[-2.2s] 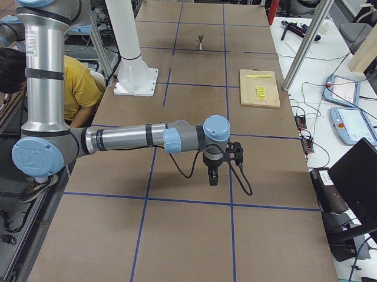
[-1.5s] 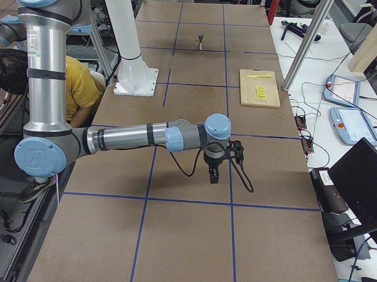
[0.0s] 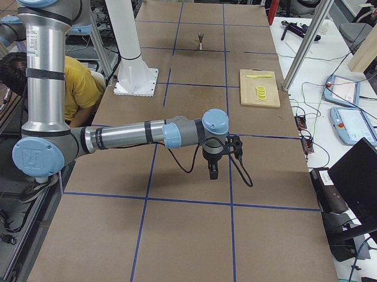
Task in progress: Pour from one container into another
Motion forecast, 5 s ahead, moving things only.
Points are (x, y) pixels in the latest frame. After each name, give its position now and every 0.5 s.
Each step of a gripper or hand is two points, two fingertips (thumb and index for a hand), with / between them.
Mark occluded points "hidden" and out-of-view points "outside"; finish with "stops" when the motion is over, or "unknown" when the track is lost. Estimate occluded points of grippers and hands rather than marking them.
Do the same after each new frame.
robot's left gripper: outside/(210, 3) (210, 1)/(208, 5) (212, 5)/(209, 8) (217, 13)/(213, 16) (215, 25)/(212, 29) (208, 32)/(206, 36) (202, 36)/(201, 41) (202, 36)/(201, 41) (201, 37)/(200, 43) (202, 42)/(201, 48) (202, 46)/(201, 52)

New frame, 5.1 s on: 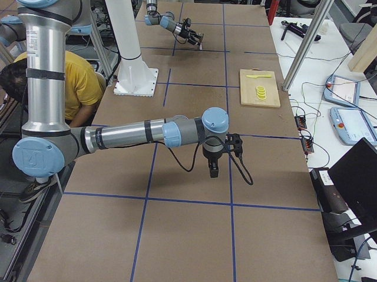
robot's right gripper: (210, 156)/(213, 175) (210, 156)/(213, 174) (211, 155)/(213, 174) (211, 155)/(213, 174) (211, 155)/(213, 174) (211, 155)/(213, 174) (211, 154)/(214, 173) (211, 154)/(214, 172) (212, 152)/(215, 171) (214, 140)/(220, 157) (208, 119)/(214, 133)

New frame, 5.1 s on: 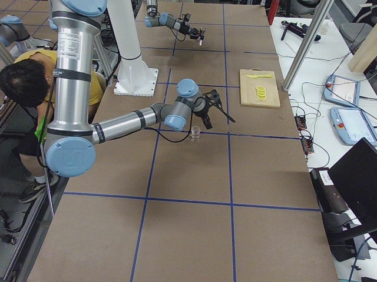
hand on the left: (45, 130)/(44, 137) (45, 134)/(47, 139) (41, 136)/(45, 142) (36, 139)/(43, 146) (30, 148)/(39, 153) (24, 161)/(34, 163) (17, 173)/(29, 173) (17, 174)/(27, 176) (20, 169)/(29, 173) (23, 166)/(32, 170) (26, 163)/(35, 167)
robot's right gripper: (205, 113)/(211, 127) (193, 105)/(197, 116) (186, 107)/(187, 119) (186, 116)/(186, 128) (188, 122)/(187, 135) (191, 125)/(190, 138) (194, 126)/(193, 138) (196, 127)/(195, 139) (198, 128)/(197, 139) (200, 128)/(199, 138) (201, 130)/(201, 137)

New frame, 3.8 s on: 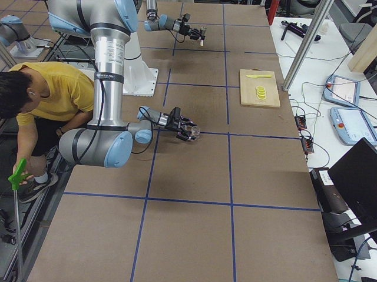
steel jigger: (203, 36) (203, 36) (203, 36) (203, 36) (202, 37) (203, 40) (206, 47) (209, 55) (212, 62) (213, 65) (213, 68)
small clear glass cup: (196, 133) (196, 131) (196, 130) (197, 128) (204, 109) (211, 91) (212, 79) (214, 67) (216, 57) (218, 55) (219, 53)
hand on the left: (19, 171)/(28, 175) (22, 168)/(31, 171) (24, 164)/(33, 168) (27, 161)/(36, 165) (28, 160)/(36, 167) (29, 160)/(36, 169) (30, 161)/(38, 169) (32, 162)/(40, 169) (33, 163)/(41, 170) (31, 162)/(39, 169) (30, 162)/(38, 169)
robot's left gripper: (206, 45)/(206, 46) (206, 45)/(206, 46) (206, 45)/(206, 46) (206, 45)/(206, 46) (206, 45)/(206, 46) (206, 48)/(205, 49) (206, 57)/(205, 58) (212, 64)/(211, 65) (215, 71)/(214, 73) (216, 76)/(214, 78) (215, 78)/(214, 79)
robot's right gripper: (197, 127)/(196, 139) (199, 128)/(198, 139) (201, 129)/(200, 138) (202, 129)/(201, 135) (208, 115)/(208, 121) (217, 90)/(218, 95) (220, 71)/(221, 75) (219, 63)/(221, 68) (219, 59)/(221, 63) (219, 59)/(222, 62) (221, 59)/(224, 60)

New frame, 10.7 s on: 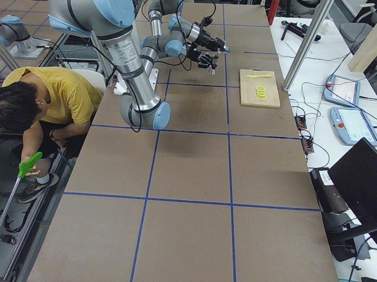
steel jigger: (214, 65) (212, 54) (210, 43) (207, 34) (205, 30) (204, 33) (203, 36) (201, 37) (199, 39) stops
small clear glass cup: (224, 48) (220, 61) (217, 74) (214, 86) stops
hand on the left: (31, 163)/(39, 171) (29, 162)/(38, 169) (28, 161)/(37, 167) (26, 162)/(36, 167) (23, 170)/(37, 171) (23, 165)/(34, 169) (24, 160)/(32, 168) (22, 161)/(31, 169) (20, 163)/(29, 171) (18, 164)/(29, 172) (22, 162)/(32, 168)
robot's left gripper: (216, 73)/(215, 75) (216, 63)/(215, 65) (215, 51)/(213, 53) (211, 42)/(210, 43) (210, 39)/(209, 40) (209, 40)/(208, 41) (207, 45)/(206, 46) (205, 47)/(204, 48) (203, 48)/(202, 49) stops
robot's right gripper: (225, 53)/(229, 51) (224, 58)/(227, 60) (221, 73)/(223, 77) (217, 90)/(219, 95) stops

